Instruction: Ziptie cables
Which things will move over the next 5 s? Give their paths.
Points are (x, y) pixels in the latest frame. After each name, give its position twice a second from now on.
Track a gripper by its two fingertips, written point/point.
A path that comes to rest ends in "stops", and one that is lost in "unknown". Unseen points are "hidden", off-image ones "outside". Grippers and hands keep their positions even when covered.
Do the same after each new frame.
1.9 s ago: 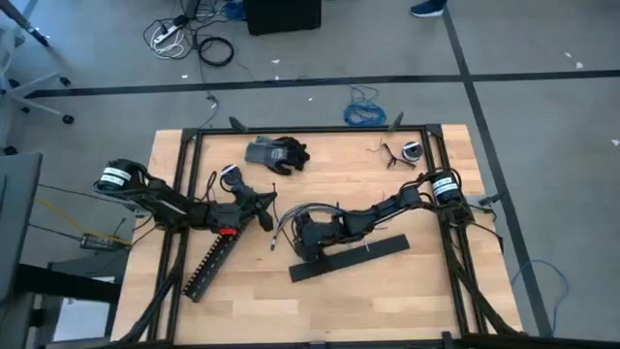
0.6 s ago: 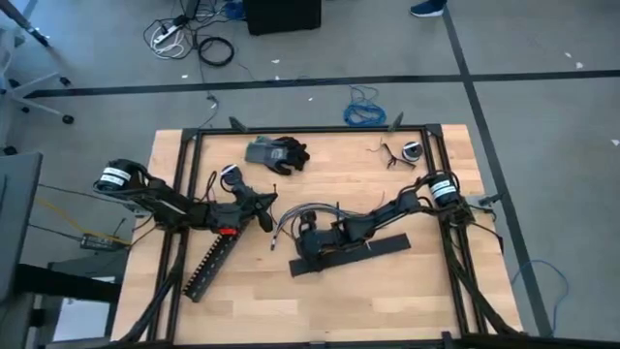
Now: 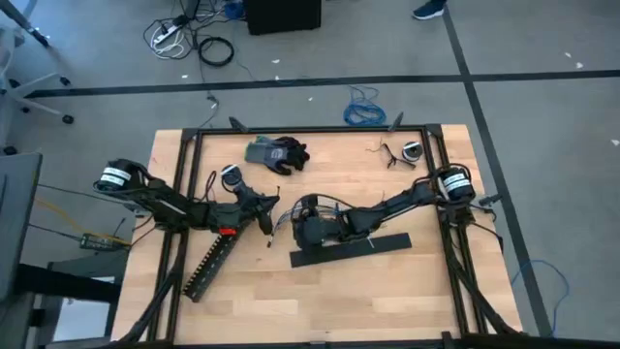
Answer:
flat black duct cover: (351, 250) (351, 250) (351, 250) (351, 250) (350, 250) (347, 250) (347, 250) (347, 254) (349, 265) stops
right gripper: (299, 230)/(303, 242) (297, 219)/(300, 232) (301, 229)/(307, 241) (301, 233)/(308, 244) (301, 234)/(308, 246) (301, 239)/(311, 253) (298, 239)/(307, 254) (295, 236)/(302, 252) (285, 231)/(290, 247) (292, 234)/(299, 249) (291, 231)/(296, 246)

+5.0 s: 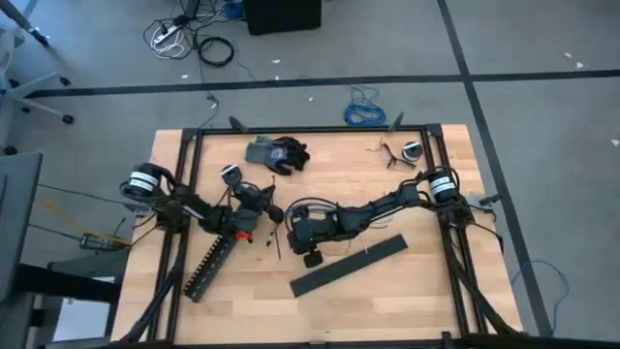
right gripper: (291, 231)/(296, 246) (293, 223)/(297, 237) (294, 214)/(298, 228) (294, 210)/(297, 223) (291, 212)/(294, 226) (289, 218)/(294, 234) (289, 225)/(295, 243) (293, 242)/(300, 258) (292, 251)/(300, 268) stops

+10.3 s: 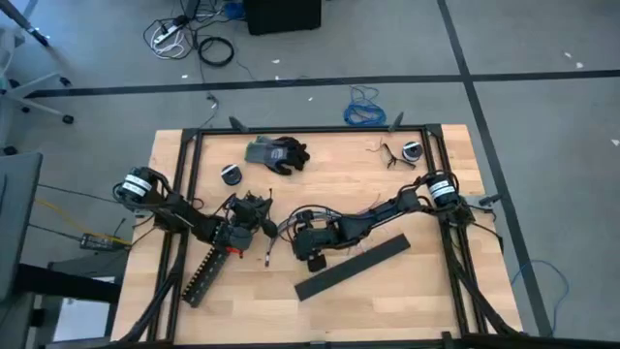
left gripper: (271, 198)/(272, 201) (272, 199)/(273, 202) (274, 200)/(275, 203) (275, 202)/(276, 205) (276, 202)/(277, 205) (276, 203)/(277, 206) (276, 203)/(277, 206) (277, 204)/(278, 206) (279, 206)/(279, 209) (284, 214)/(284, 217) (285, 216)/(285, 219)
right gripper: (294, 239)/(300, 255) (294, 238)/(299, 254) (294, 236)/(299, 251) (295, 235)/(299, 249) (295, 235)/(299, 249) (298, 238)/(302, 254) (295, 241)/(298, 255) (295, 241)/(297, 250) (295, 238)/(296, 242) (289, 226)/(290, 230) (290, 224)/(291, 228)

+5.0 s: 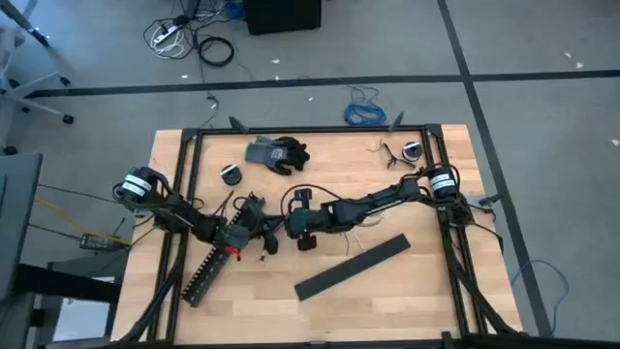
left gripper: (285, 216)/(285, 219) (288, 218)/(288, 221) (288, 218)/(288, 220) (288, 217)/(288, 220) (287, 218)/(287, 221) (288, 219)/(288, 222) (285, 211)/(285, 214) (283, 206)/(283, 209) (277, 203)/(277, 206) (270, 200)/(271, 203) (271, 200)/(272, 203)
right gripper: (290, 224)/(291, 228) (292, 221)/(293, 225) (291, 223)/(292, 227) (291, 224)/(292, 228) (290, 227)/(291, 231) (290, 227)/(293, 235) (293, 229)/(299, 242) (292, 235)/(301, 253) (292, 244)/(302, 262) (296, 256)/(306, 273) (298, 262)/(307, 279)

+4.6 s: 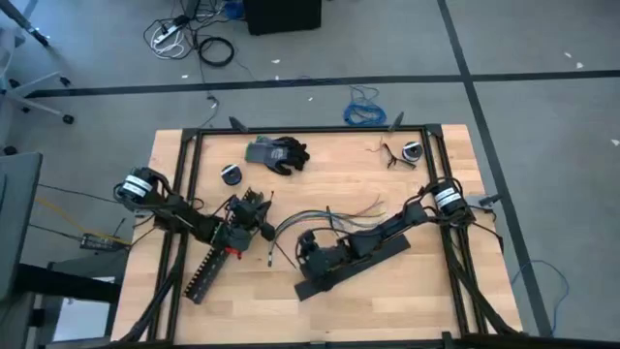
right gripper: (298, 259)/(308, 276) (297, 263)/(306, 279) (295, 260)/(303, 274) (293, 256)/(301, 270) (292, 254)/(300, 266) (290, 252)/(298, 264) (289, 252)/(297, 264) (287, 250)/(293, 259) stops

